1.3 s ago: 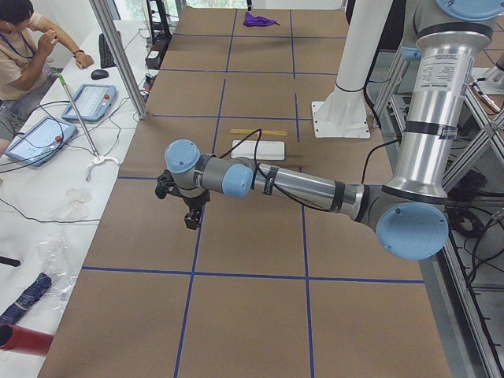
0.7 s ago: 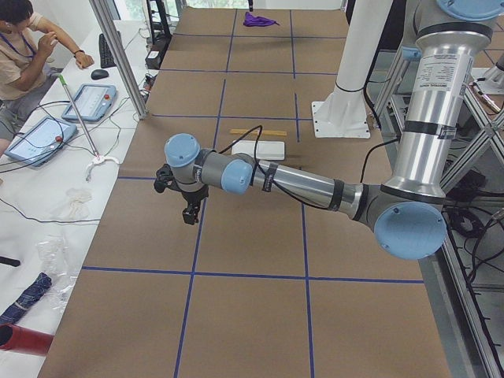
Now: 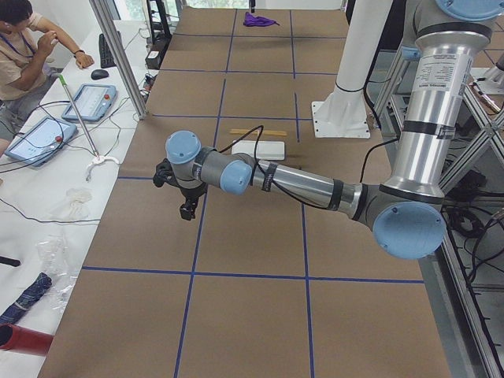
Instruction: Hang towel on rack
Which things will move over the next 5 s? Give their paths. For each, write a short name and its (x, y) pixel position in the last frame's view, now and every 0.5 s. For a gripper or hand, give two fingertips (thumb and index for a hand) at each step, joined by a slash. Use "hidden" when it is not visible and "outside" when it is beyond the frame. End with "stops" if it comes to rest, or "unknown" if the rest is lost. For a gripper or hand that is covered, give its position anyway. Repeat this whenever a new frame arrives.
purple towel: (258, 21) (258, 21) (258, 21) (258, 21) (258, 21) (258, 21) (250, 25) (246, 41) (244, 63) (247, 77) (252, 88)
hand on the left: (52, 34)/(57, 33) (52, 34)/(56, 33) (51, 34)/(56, 34) (51, 33)/(56, 33) (50, 31)/(57, 31) (50, 28)/(57, 28) (49, 30)/(56, 30) (45, 60)/(48, 62) (39, 101)/(38, 106) (37, 113)/(34, 119) (36, 113)/(33, 120)
robot's left gripper: (192, 217)/(203, 194) (190, 214)/(202, 191) (190, 213)/(202, 191) (190, 213)/(202, 190) (189, 211)/(201, 189) (189, 212)/(202, 190) (188, 209)/(201, 187) (193, 195)/(204, 173) (202, 149)/(205, 127) (229, 106)/(222, 87) (243, 87)/(234, 71)
robot's right gripper: (252, 13)/(250, 7) (254, 18)/(253, 13) (257, 22)/(256, 15) (259, 23)/(258, 17) (260, 23)/(260, 19) (258, 19)/(258, 19) (247, 9)/(247, 9) (244, 10)/(244, 10) (245, 29)/(245, 29) (253, 50)/(253, 50) (257, 59)/(257, 59)

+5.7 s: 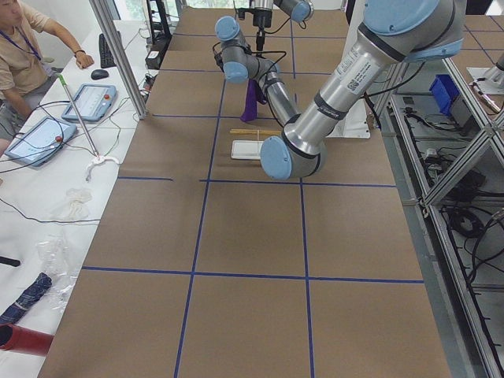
purple towel: (254, 93) (254, 93) (254, 93) (253, 94) (253, 96) (248, 110) (243, 126) (244, 132) (245, 138) stops
robot's left gripper: (254, 75)/(245, 60) (256, 72)/(249, 62) (256, 71)/(252, 65) (255, 68)/(255, 67) (255, 73)/(255, 72) (253, 92)/(253, 92) (248, 114)/(248, 113) (246, 133)/(246, 133) (245, 147)/(244, 139) (244, 154)/(243, 140) (224, 178)/(228, 164)
robot's right gripper: (259, 62)/(259, 62) (259, 62)/(259, 62) (258, 62)/(258, 62) (258, 62)/(258, 62) (257, 52)/(258, 52) (255, 38)/(256, 38) (251, 37)/(253, 37) (250, 37)/(253, 36) (250, 37)/(252, 36) (246, 33)/(249, 32) (242, 26)/(244, 21)

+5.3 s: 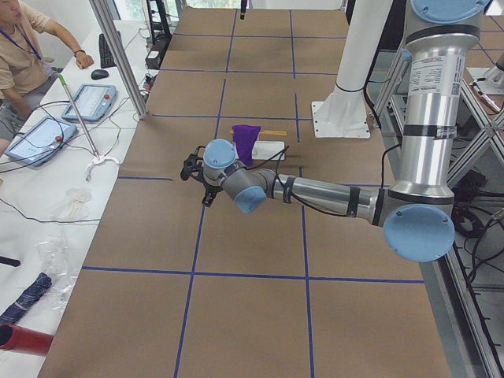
hand on the left: (36, 113)/(33, 120) (36, 113)/(33, 120) (36, 113)/(33, 120) (36, 113)/(32, 120) (45, 100)/(44, 107) (61, 79)/(63, 84) (72, 63)/(77, 67) stops
hand on the right: (78, 65)/(83, 68) (78, 65)/(83, 68) (78, 65)/(82, 68) (77, 62)/(81, 66) (75, 60)/(79, 65) (74, 60)/(77, 66) (72, 59)/(75, 66) (71, 58)/(74, 64) stops
robot's left gripper: (209, 202)/(216, 187) (198, 229)/(207, 213) (197, 241)/(209, 217) (199, 237)/(211, 212) (200, 236)/(211, 211) (204, 245)/(214, 219) (211, 250)/(220, 224) stops
robot's right gripper: (241, 20)/(242, 14) (247, 7)/outside (251, 3)/outside stops

